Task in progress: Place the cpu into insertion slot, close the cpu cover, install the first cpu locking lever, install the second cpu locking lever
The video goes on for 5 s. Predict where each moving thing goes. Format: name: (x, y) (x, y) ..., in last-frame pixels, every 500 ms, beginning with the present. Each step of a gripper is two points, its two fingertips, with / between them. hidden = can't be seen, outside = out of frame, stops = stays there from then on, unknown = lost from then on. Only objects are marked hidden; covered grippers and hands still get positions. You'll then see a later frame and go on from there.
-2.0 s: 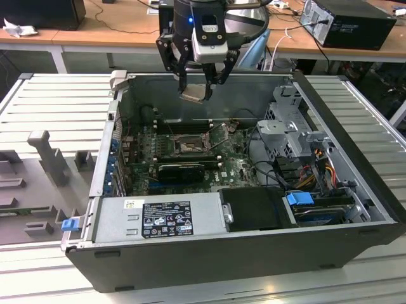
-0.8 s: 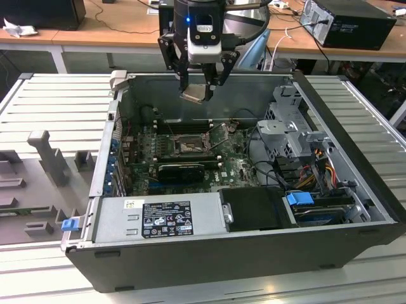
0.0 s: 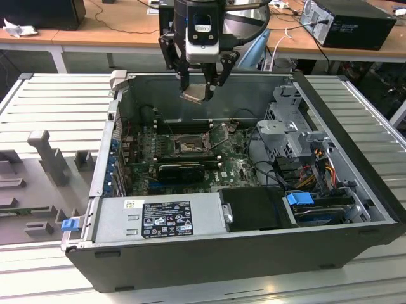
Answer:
square silver CPU: (195, 93) (196, 93) (196, 94) (197, 94) (197, 95) (198, 96) (198, 97) (199, 99) (200, 101) stops
gripper: (207, 100)/(187, 92) (207, 100)/(187, 92) (207, 101)/(188, 92) (207, 102)/(189, 92) (207, 103)/(191, 93) (207, 105)/(192, 94) (207, 107)/(192, 96) (207, 109)/(194, 97) (206, 111)/(195, 98) stops

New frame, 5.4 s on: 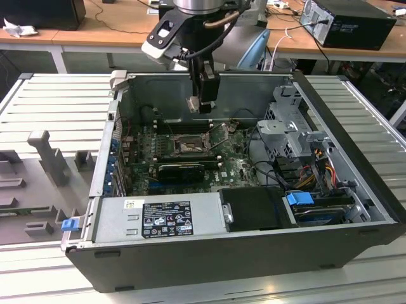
square silver CPU: (201, 104) (201, 105) (202, 106) (201, 108) (201, 109) (200, 111) (200, 115) (199, 117) (199, 118) (198, 120) (196, 124)
gripper: (204, 114)/(199, 100) (204, 114)/(200, 100) (203, 116)/(201, 101) (202, 117)/(201, 103) (202, 119)/(200, 105) (202, 121)/(199, 107) (202, 125)/(199, 111) (201, 127)/(199, 113) (200, 128)/(198, 114) (199, 130)/(197, 116) (197, 134)/(195, 120)

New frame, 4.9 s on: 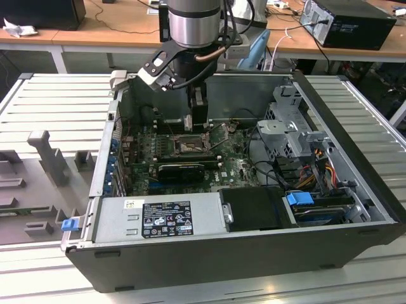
square silver CPU: (197, 123) (195, 127) (194, 130) (193, 132) (193, 134) (193, 136) (192, 138) (192, 140) stops
gripper: (198, 133)/(195, 119) (195, 138)/(193, 124) (195, 140)/(193, 126) (195, 143)/(192, 128) (194, 144)/(191, 130) (193, 145)/(191, 132) (193, 148)/(191, 135) (192, 150)/(191, 137) stops

